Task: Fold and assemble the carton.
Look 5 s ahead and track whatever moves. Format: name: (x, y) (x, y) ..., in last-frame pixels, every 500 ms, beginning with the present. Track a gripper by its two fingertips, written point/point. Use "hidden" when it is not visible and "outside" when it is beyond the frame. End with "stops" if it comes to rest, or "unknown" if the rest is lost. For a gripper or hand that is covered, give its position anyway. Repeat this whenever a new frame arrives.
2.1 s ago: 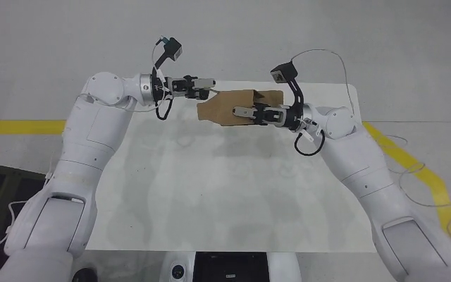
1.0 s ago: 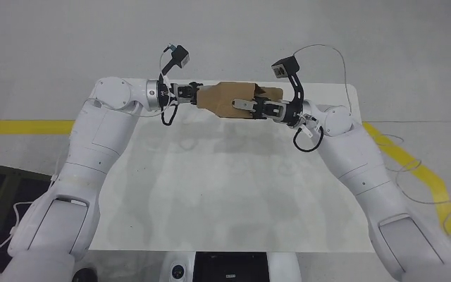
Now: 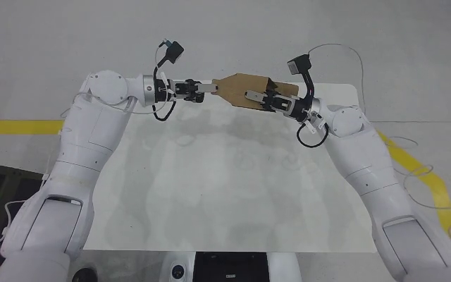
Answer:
brown cardboard carton: (254, 92) (251, 94) (248, 95) (247, 96) (247, 97) (247, 98) (245, 98) (248, 110) (244, 123) (234, 130) (231, 128)
robot's left gripper: (204, 92)/(216, 87) (205, 96)/(217, 89) (211, 99)/(221, 92) (217, 98)/(226, 91) (221, 99)/(229, 92) (218, 103)/(224, 95) (221, 105)/(227, 99) (211, 103)/(218, 98) (193, 94)/(207, 107) (182, 102)/(196, 132) (195, 112)/(203, 148)
robot's right gripper: (245, 93)/(245, 93) (236, 96)/(236, 96) (233, 97)/(233, 97) (233, 97)/(233, 97) (232, 98)/(232, 98) (234, 98)/(234, 98) (231, 98)/(231, 98) (236, 108)/(235, 108) (230, 129)/(230, 129) (218, 129)/(218, 130) (222, 121)/(228, 126)

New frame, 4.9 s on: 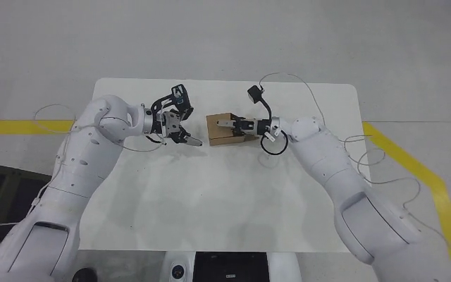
robot's left gripper: (191, 111)/(201, 146) (203, 111)/(213, 145) (209, 108)/(220, 142) (212, 108)/(224, 141) (215, 108)/(227, 141) (215, 107)/(226, 140) (218, 108)/(227, 141) stops
robot's right gripper: (218, 122)/(224, 126) (233, 116)/(238, 121) (249, 110)/(250, 112) (250, 114)/(250, 113) (248, 138)/(249, 138) (244, 131)/(244, 131) (230, 131)/(230, 131) (228, 127)/(228, 127) (241, 125)/(241, 125) (243, 122)/(243, 122) (230, 132)/(230, 132)

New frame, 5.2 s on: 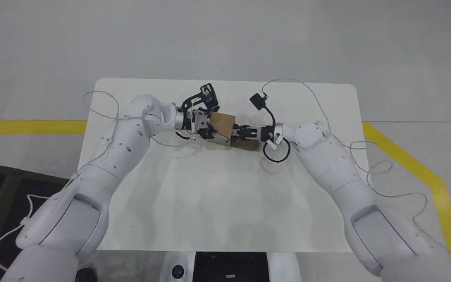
brown cardboard carton: (230, 132) (232, 130) (234, 129) (234, 128) (233, 129) (233, 129) (230, 129) (226, 129) (221, 131) (219, 132) (218, 133)
robot's right gripper: (225, 132)/(225, 132) (225, 127)/(225, 127) (252, 120)/(254, 120) (261, 129)/(267, 131) (256, 130)/(263, 132) (249, 126)/(255, 129) (244, 128)/(250, 130) (239, 123)/(243, 125) (235, 124)/(237, 127) (232, 122)/(234, 127) (230, 124)/(231, 127)

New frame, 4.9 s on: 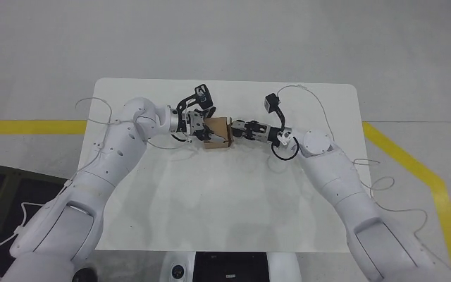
robot's left gripper: (214, 111)/(224, 143) (213, 111)/(223, 143) (213, 111)/(223, 143) (213, 111)/(223, 143) (213, 110)/(223, 142) (213, 111)/(224, 143) (206, 99)/(218, 129) (188, 84)/(205, 110) (172, 70)/(192, 95) (175, 58)/(195, 87) (176, 57)/(196, 86)
robot's right gripper: (231, 123)/(232, 126) (229, 128)/(231, 130) (227, 130)/(230, 131) (229, 129)/(231, 129) (226, 130)/(229, 129) (221, 128)/(224, 128) (228, 124)/(231, 124) (249, 106)/(253, 95) (287, 102)/(304, 76) (319, 96)/(346, 69) (319, 96)/(346, 69)

